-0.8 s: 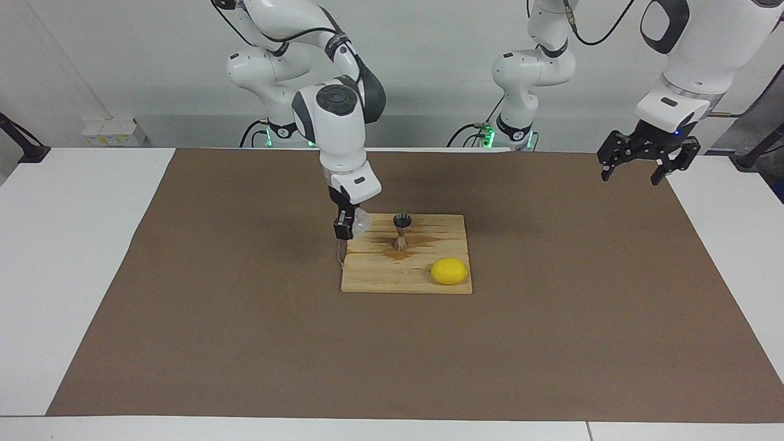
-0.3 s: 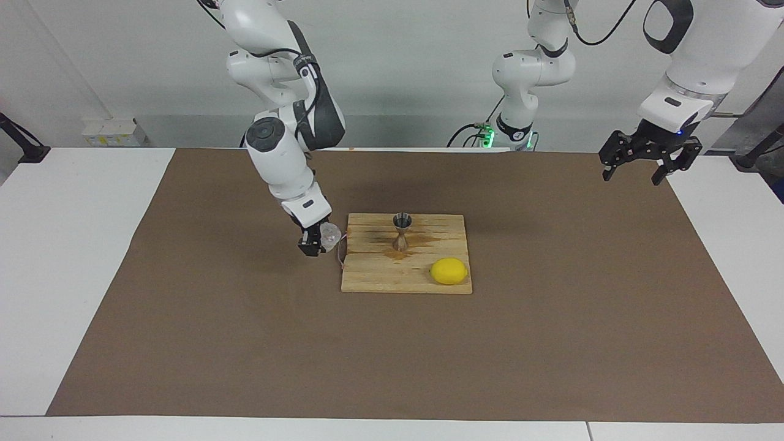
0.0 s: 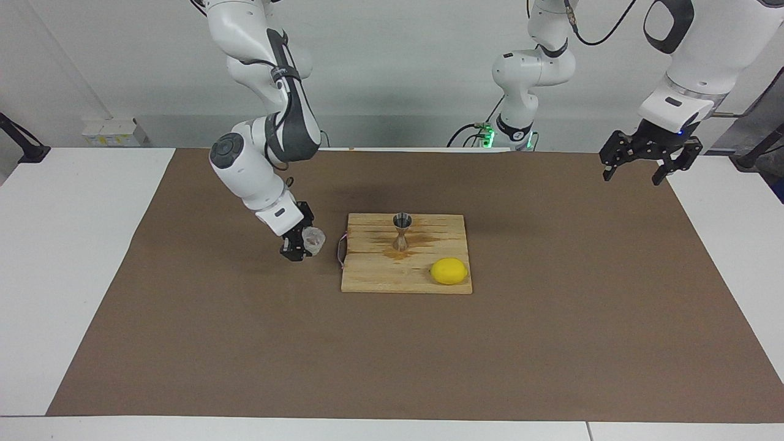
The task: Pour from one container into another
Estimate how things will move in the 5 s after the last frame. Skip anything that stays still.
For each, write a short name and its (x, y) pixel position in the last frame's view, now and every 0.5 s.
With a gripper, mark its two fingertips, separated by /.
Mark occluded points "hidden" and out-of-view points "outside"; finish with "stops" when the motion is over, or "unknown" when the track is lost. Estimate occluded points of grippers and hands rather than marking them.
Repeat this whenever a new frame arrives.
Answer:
small translucent cup: (312, 240) (304, 245) (292, 246) (286, 247) stops
robot's right gripper: (310, 256)/(315, 239) (303, 260)/(307, 243) (294, 261)/(298, 245) (287, 263)/(292, 247) (288, 262)/(292, 247) (283, 267)/(291, 239) (276, 266)/(285, 239) (262, 261)/(273, 234) (253, 260)/(269, 232) (255, 253)/(275, 223) (232, 236)/(267, 210)

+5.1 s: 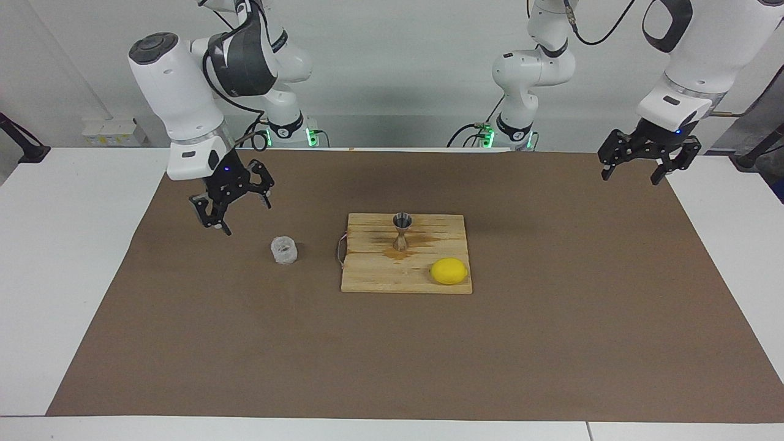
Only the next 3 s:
robot's right gripper: (230, 232)/(266, 208) (214, 205)/(260, 196) (222, 183)/(263, 188) (208, 170)/(251, 177) stops

